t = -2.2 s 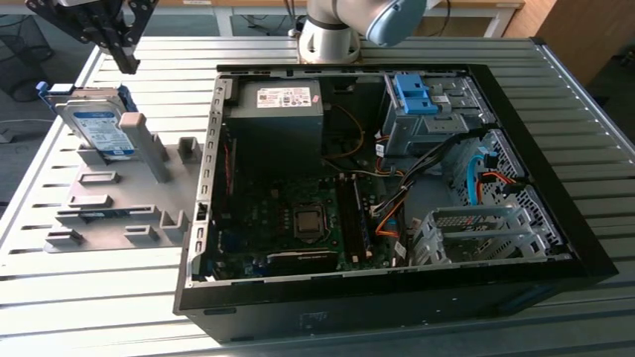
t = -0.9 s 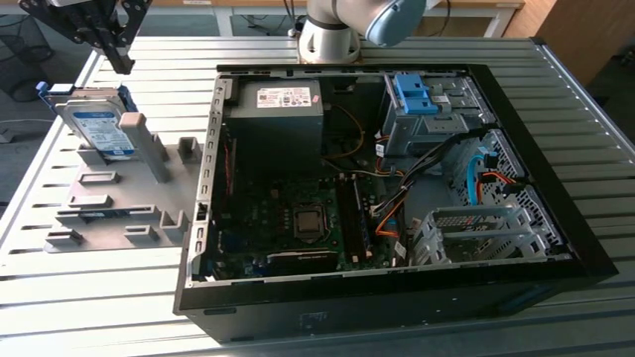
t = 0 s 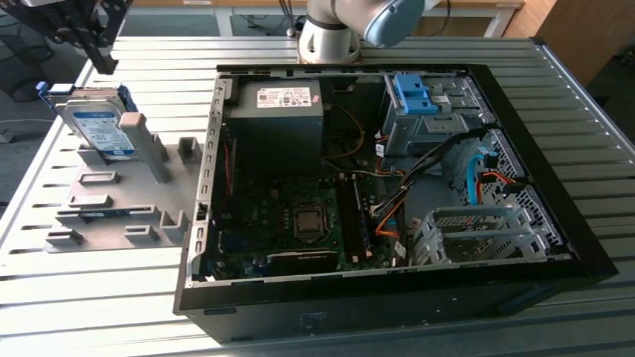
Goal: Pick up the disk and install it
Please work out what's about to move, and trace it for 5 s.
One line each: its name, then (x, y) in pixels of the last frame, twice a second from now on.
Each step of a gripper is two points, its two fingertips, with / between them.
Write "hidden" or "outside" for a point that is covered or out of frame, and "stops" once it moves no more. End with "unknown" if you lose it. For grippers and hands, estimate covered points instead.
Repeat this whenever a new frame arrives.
gripper: (115, 72)/(114, 72) (104, 70)/(104, 70) (95, 67)/(95, 67) (86, 65)/(86, 65) (73, 66)/(72, 66) (61, 66)/(61, 66) (53, 66)/(52, 66) stops

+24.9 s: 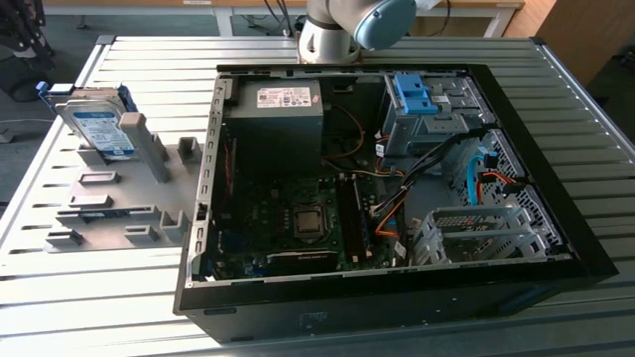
gripper: (50, 70)/(50, 70) (50, 70)/(50, 70) (54, 67)/(47, 76) (59, 67)/(47, 84) (62, 72)/(50, 90) (65, 74)/(51, 95) (68, 76)/(52, 100) (70, 80)/(55, 103) (72, 83)/(57, 106) stops

